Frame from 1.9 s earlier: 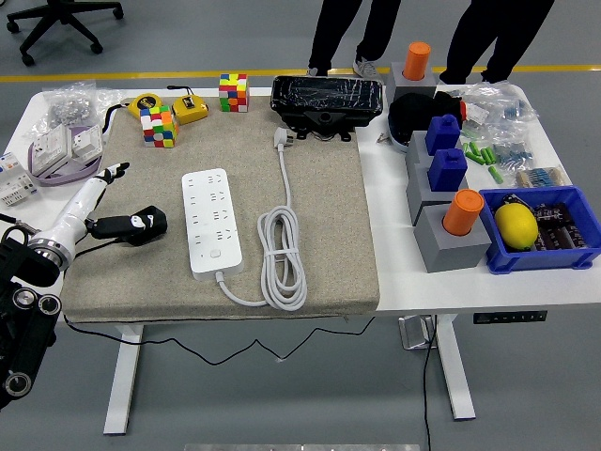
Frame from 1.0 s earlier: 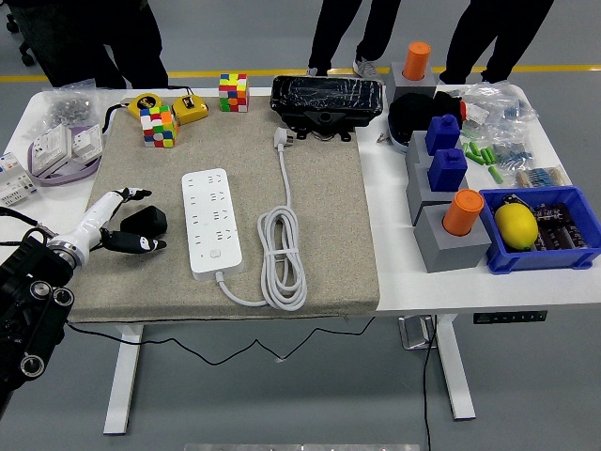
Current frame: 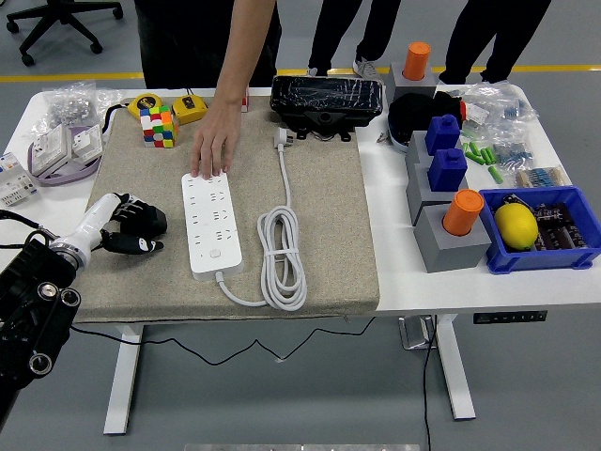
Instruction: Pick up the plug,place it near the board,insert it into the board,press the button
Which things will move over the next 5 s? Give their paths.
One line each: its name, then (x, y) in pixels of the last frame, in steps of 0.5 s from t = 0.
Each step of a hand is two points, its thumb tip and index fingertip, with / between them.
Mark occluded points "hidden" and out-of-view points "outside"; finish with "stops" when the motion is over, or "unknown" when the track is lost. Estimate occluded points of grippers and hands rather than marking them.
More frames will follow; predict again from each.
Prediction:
black power adapter plug: (144, 225) (144, 224) (142, 221) (140, 216) (148, 201) (170, 195) (182, 205) (186, 210) stops
white and black robot hand: (163, 245)/(150, 207) (159, 239)/(150, 207) (157, 234)/(148, 204) (155, 229)/(145, 199) (165, 213)/(153, 183) (185, 208)/(176, 174) (194, 220)/(188, 182) (196, 225)/(192, 186) stops

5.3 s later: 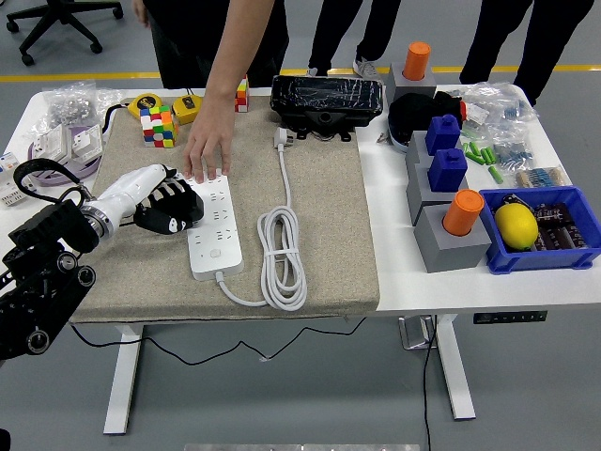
black power adapter plug: (181, 210) (181, 212) (180, 213) (178, 215) (176, 215) stops
white and black robot hand: (192, 224)/(188, 185) (190, 226)/(187, 187) (190, 228)/(187, 189) (189, 229)/(186, 191) (187, 229)/(184, 191) (186, 229)/(184, 190) (185, 230)/(183, 192) (184, 231)/(183, 193) (183, 232)/(182, 195) (178, 231)/(182, 194) (176, 231)/(183, 194)

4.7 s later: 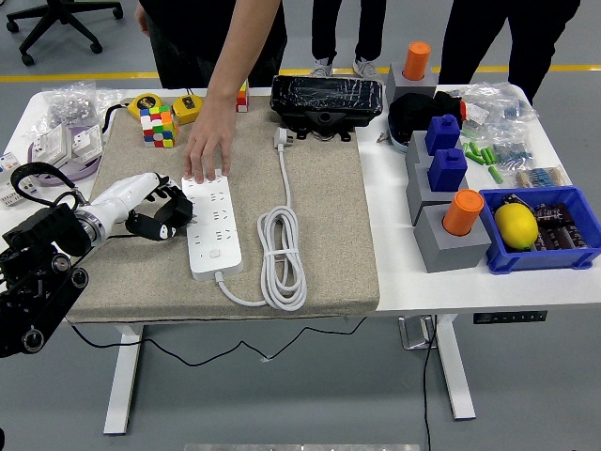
white and black robot hand: (175, 230)/(182, 194) (177, 231)/(183, 195) (183, 245)/(191, 191) (181, 143)/(144, 97) (107, 93)/(52, 62) (148, 178)/(86, 163) (191, 215)/(148, 200) (206, 233)/(174, 218) (212, 229)/(180, 211) (222, 228)/(190, 205) (230, 231)/(202, 205)
human hand on the left: (146, 26)/(147, 36) (146, 26)/(147, 37) (146, 26)/(147, 37) (156, 18)/(156, 26) (161, 19)/(161, 27) (153, 23)/(154, 32) (146, 27)/(148, 37) (134, 27)/(131, 37) outside outside outside

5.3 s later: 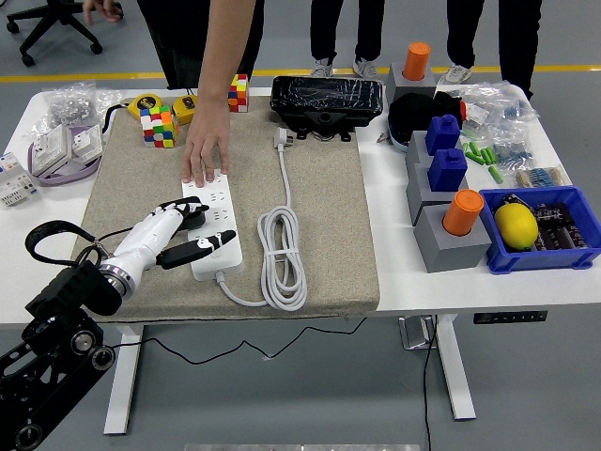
white and black robot hand: (235, 233)/(208, 207) (236, 225)/(208, 197) (253, 208)/(222, 150) (233, 246)/(236, 193) (213, 277)/(231, 244) (202, 282)/(220, 250) (202, 285)/(220, 252) stops

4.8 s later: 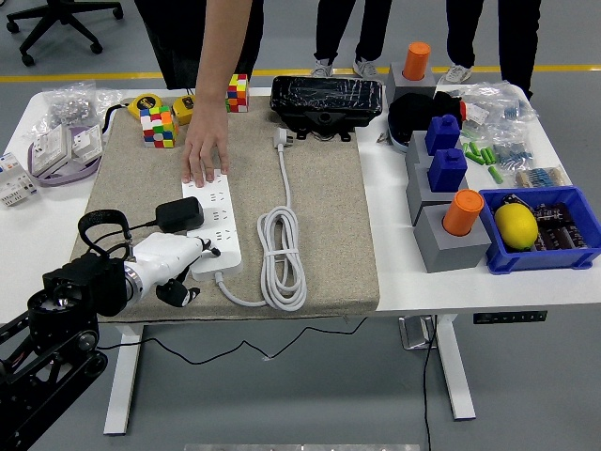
white and black robot hand: (199, 289)/(220, 254) (200, 288)/(220, 254) (202, 290)/(223, 255) (204, 282)/(224, 247) (206, 241)/(221, 202) (202, 203)/(195, 147) (190, 183)/(155, 119) (185, 178)/(139, 111) (181, 179)/(134, 110) (172, 187)/(130, 112) (155, 185)/(122, 106)

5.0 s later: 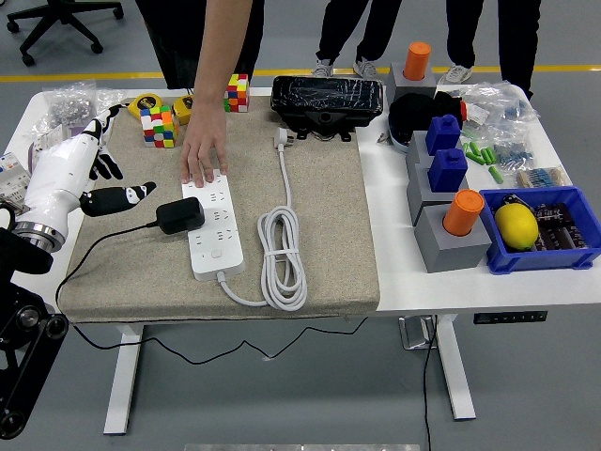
white and black robot hand: (155, 185)/(122, 106) (135, 188)/(135, 138) (150, 232)/(160, 187) (162, 268)/(173, 225) (181, 280)/(195, 238) (192, 286)/(208, 245) (196, 290)/(212, 249) (198, 291)/(213, 252) (201, 288)/(216, 247) (203, 293)/(218, 252) (206, 296)/(221, 253)

